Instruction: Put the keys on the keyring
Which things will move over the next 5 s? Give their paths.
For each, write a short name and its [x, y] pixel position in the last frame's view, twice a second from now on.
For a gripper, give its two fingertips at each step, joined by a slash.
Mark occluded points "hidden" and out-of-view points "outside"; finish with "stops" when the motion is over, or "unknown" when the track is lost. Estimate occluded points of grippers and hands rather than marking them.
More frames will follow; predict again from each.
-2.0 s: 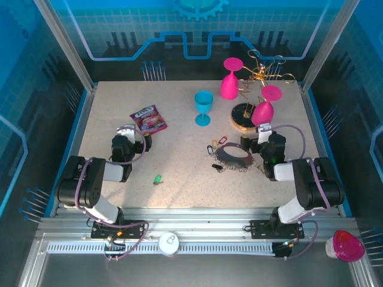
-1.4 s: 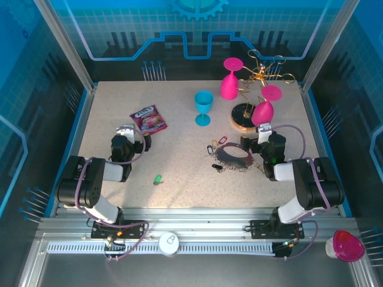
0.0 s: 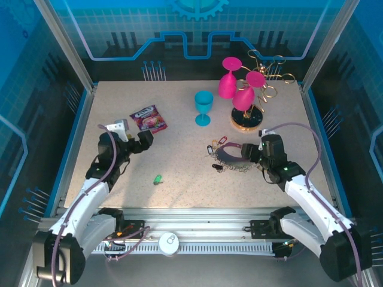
metal keyring plate with tagged keys: [232, 156] [232, 156] [232, 156] [232, 156] [232, 156] [232, 156] [232, 156] [232, 155] [224, 150] [212, 161] [206, 159]
robot's left gripper: [131, 136]/[149, 132] [154, 154]/[170, 151] [189, 164]/[207, 165] [196, 160]/[215, 160] [196, 159]/[215, 158] [196, 159]/[215, 158] [196, 159]/[215, 158] [195, 156]/[213, 156] [172, 127]/[191, 131] [183, 127]/[192, 137] [196, 142]/[198, 150]
robot's right gripper: [246, 146]/[260, 148] [249, 165]/[260, 168] [247, 172]/[252, 174] [252, 168]/[255, 169] [250, 165]/[254, 166] [250, 167]/[253, 168] [250, 168]/[251, 169] [250, 164]/[251, 164] [234, 148]/[234, 148] [215, 147]/[215, 146] [208, 149]/[208, 149]

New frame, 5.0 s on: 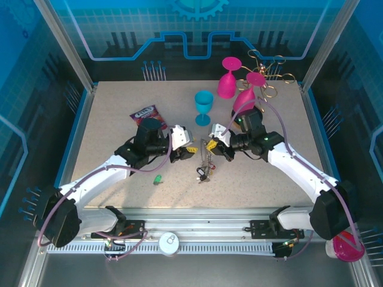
metal keyring plate with tagged keys: [206, 159] [202, 161] [201, 164] [200, 166] [199, 168] stops
robot's left gripper: [195, 141]/[197, 149] [196, 155]/[196, 160] [198, 153]/[198, 158] [198, 155]/[198, 155] [198, 157]/[198, 157] [200, 157]/[200, 157] [200, 157]/[200, 157] [200, 157]/[200, 157] [200, 156]/[200, 157] [199, 156]/[200, 157] [198, 157]/[199, 162]
robot's right gripper: [208, 148]/[208, 148] [204, 153]/[204, 152] [201, 155]/[201, 155] [201, 154]/[201, 154] [209, 160]/[209, 154] [206, 157]/[206, 152] [205, 156]/[206, 151] [205, 159]/[206, 154] [203, 156]/[203, 156] [201, 154]/[201, 154] [201, 157]/[201, 157]

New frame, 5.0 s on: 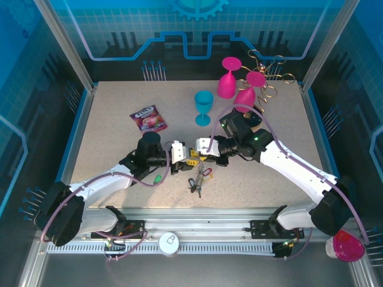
robot's left gripper: [198, 157]/[199, 162] [199, 159]/[199, 160] [199, 157]/[199, 157] [201, 154]/[201, 155] [201, 155]/[201, 155] [200, 154]/[201, 157] [199, 155]/[200, 159] [200, 158]/[200, 158] stops
robot's right gripper: [202, 157]/[202, 157] [200, 159]/[200, 158] [209, 156]/[210, 150] [205, 157]/[205, 151] [203, 154]/[203, 154] [202, 152]/[202, 151] [203, 157]/[203, 157] [200, 157]/[200, 155] [207, 157]/[208, 150] [203, 154]/[203, 149] [201, 154]/[201, 153]

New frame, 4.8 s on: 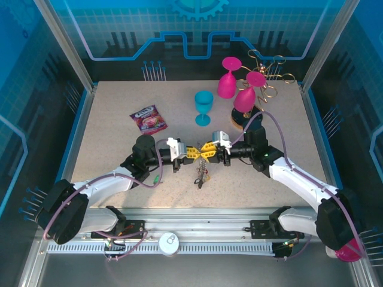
metal keyring plate with tagged keys: [202, 165] [201, 166] [200, 167] [200, 167] [201, 166] [200, 166] [199, 167] [198, 169] [199, 172] stops
robot's left gripper: [201, 154]/[201, 154] [200, 153]/[200, 155] [199, 156]/[199, 157] [199, 156]/[199, 157] [200, 155]/[200, 155] [199, 155]/[199, 156] [199, 155]/[200, 157] [200, 157]/[200, 157] [200, 161]/[200, 161] stops
robot's right gripper: [201, 155]/[202, 151] [201, 152]/[201, 152] [200, 156]/[200, 156] [206, 153]/[207, 146] [202, 156]/[203, 151] [201, 155]/[201, 155] [201, 154]/[201, 154] [203, 158]/[203, 153] [205, 162]/[205, 156] stops

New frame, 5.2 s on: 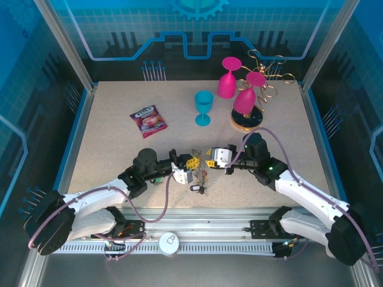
metal keyring plate with tagged keys: [199, 171] [180, 158] [160, 144] [159, 144] [159, 143] [159, 143] [159, 143] [159, 143] [159, 143] [159, 143] [163, 144]
robot's left gripper: [199, 160]/[199, 160] [184, 136]/[184, 136] [152, 128]/[152, 128] [150, 128]/[150, 128] [150, 127]/[150, 127] [150, 127]/[150, 127] [150, 127]/[150, 127] [150, 127]/[151, 127] [150, 128]/[151, 128] [150, 128]/[151, 128] [157, 128]/[157, 128]
robot's right gripper: [207, 160]/[207, 154] [211, 156]/[212, 153] [176, 183]/[177, 179] [157, 184]/[159, 181] [157, 186]/[159, 185] [156, 185]/[157, 185] [158, 185]/[160, 183] [156, 183]/[160, 179] [156, 183]/[158, 181] [155, 183]/[155, 182] [186, 181]/[186, 181]

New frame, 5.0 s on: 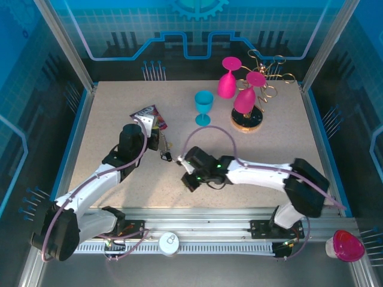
metal keyring plate with tagged keys: [163, 144] [182, 153] [187, 154] [187, 153] [186, 153] [188, 157] [191, 163] [193, 169] stops
key with green tag: hidden hidden [214, 181] [214, 181] [215, 177] [212, 173] [207, 170] [201, 167] [200, 166] stops
robot's left gripper: [157, 128]/[157, 128] [181, 140]/[181, 140] [184, 141]/[184, 141] [184, 140]/[184, 140] [184, 140]/[184, 141] [186, 143]/[186, 143] [192, 155]/[192, 156] [194, 159]/[194, 159] stops
robot's right gripper: [185, 181]/[185, 181] [219, 178]/[220, 178] [219, 178]/[219, 178] [217, 180]/[219, 180] [217, 179]/[217, 179] [215, 166]/[215, 166] [209, 162]/[210, 162] [203, 160]/[203, 160] [200, 161]/[200, 160] stops

